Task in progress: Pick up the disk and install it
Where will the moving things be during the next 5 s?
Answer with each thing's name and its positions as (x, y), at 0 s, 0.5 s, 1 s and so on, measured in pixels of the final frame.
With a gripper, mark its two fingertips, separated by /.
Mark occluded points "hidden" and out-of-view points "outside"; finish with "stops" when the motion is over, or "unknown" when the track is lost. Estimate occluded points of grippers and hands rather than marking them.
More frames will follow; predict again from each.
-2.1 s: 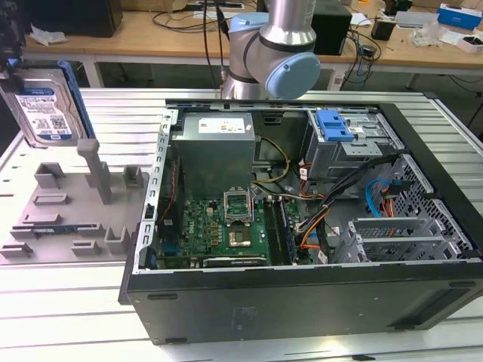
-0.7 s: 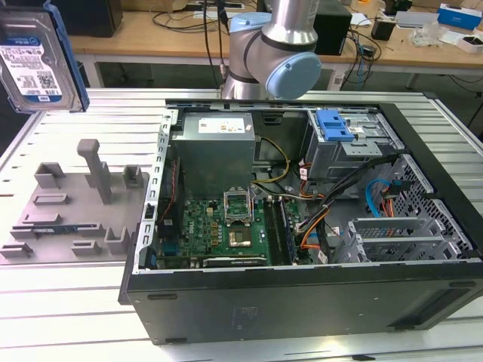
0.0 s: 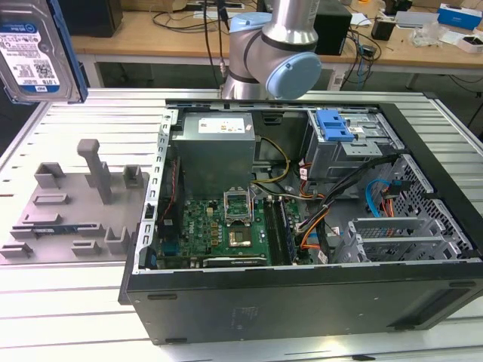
hard disk in blue caddy: (35, 47) (34, 45) (36, 45) (43, 48) (49, 51) (57, 57) (68, 64) (79, 70) (91, 76) (105, 83) (121, 90)
gripper: outside outside outside (7, 27)/outside (14, 31)/(5, 40) (26, 37)/(17, 46) (35, 41)/(27, 51) (47, 46)/(39, 57) (62, 53)/(54, 64) (74, 58)/(67, 69) (92, 66)/(86, 78)

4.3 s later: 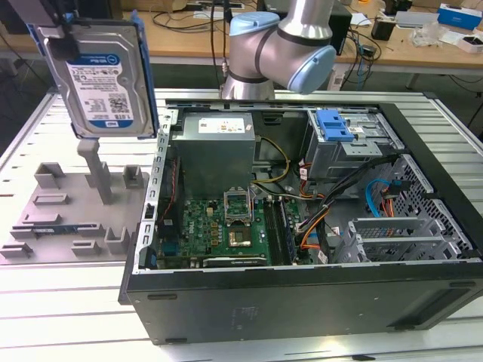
hard disk in blue caddy: (98, 80) (114, 87) (131, 94) (150, 102) (168, 108) (193, 116) (223, 124) (259, 133) (295, 143) (311, 147) (313, 147)
gripper: (69, 56)/(62, 67) (82, 61)/(76, 73) (104, 70)/(98, 83) (121, 76)/(116, 90) (142, 83)/(139, 97) (167, 90)/(165, 105) (197, 99)/(197, 115) (233, 108)/(236, 125) (262, 114)/(267, 132) (281, 116)/(287, 134) (281, 116)/(287, 134)

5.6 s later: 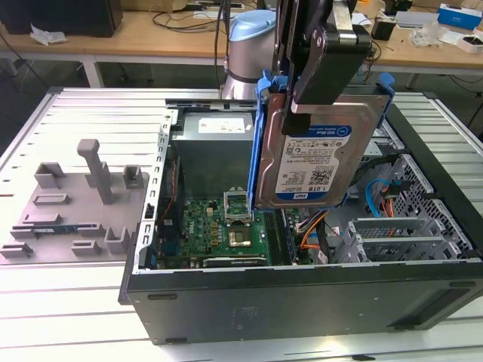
hard disk in blue caddy: (315, 148) (316, 148) (317, 148) (319, 148) (329, 149) (344, 149) (358, 149) (372, 149) (386, 149) (401, 149) (416, 149)
gripper: (281, 116)/(287, 134) (281, 116)/(287, 134) (281, 116)/(287, 134) (284, 116)/(290, 134) (296, 116)/(303, 134) (312, 116)/(320, 134) (325, 116)/(334, 134) (342, 116)/(352, 133) (356, 116)/(366, 133) (373, 115)/(385, 133) (391, 115)/(403, 133)

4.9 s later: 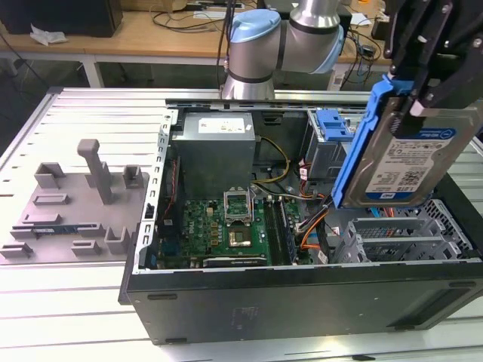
hard disk in blue caddy: (414, 149) (427, 150) (438, 150) (445, 150) (447, 150) (447, 151) (447, 151) (446, 153) (445, 155) (444, 157) (443, 160)
gripper: (388, 115)/(400, 133) (402, 115)/(416, 132) (417, 115)/(431, 132) (422, 115)/(436, 132) (422, 115)/(436, 132) (421, 116)/(436, 133) (421, 117)/(436, 134) (422, 118)/(436, 136) (421, 121)/(435, 138) (420, 123)/(434, 140) (419, 126)/(434, 143)

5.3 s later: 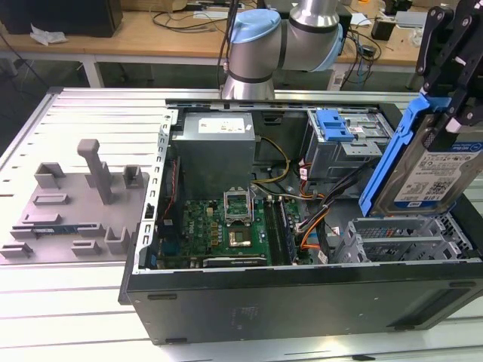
hard disk in blue caddy: (442, 161) (441, 164) (439, 167) (437, 170) (435, 173) (434, 177) (432, 180) (430, 183) (428, 187) (425, 191) (423, 195)
gripper: (419, 128)/(433, 145) (418, 131)/(432, 149) (417, 135)/(431, 152) (416, 138)/(430, 156) (416, 142)/(429, 160) (414, 147)/(427, 165) (414, 150)/(427, 168) (412, 153)/(425, 171) (411, 156)/(424, 175) (409, 162)/(421, 180) (406, 166)/(419, 184)

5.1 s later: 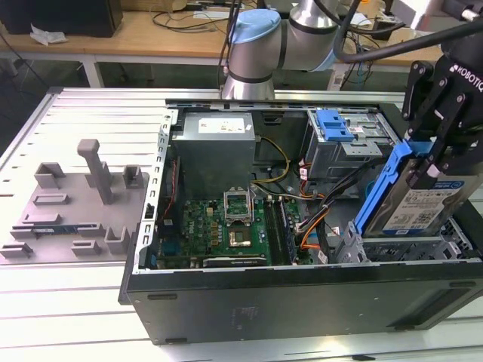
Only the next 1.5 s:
hard disk in blue caddy: (423, 195) (420, 200) (418, 204) (416, 207)
gripper: (406, 167)/(418, 185) (404, 171)/(416, 189) (401, 176)/(413, 194) (398, 183)/(409, 202)

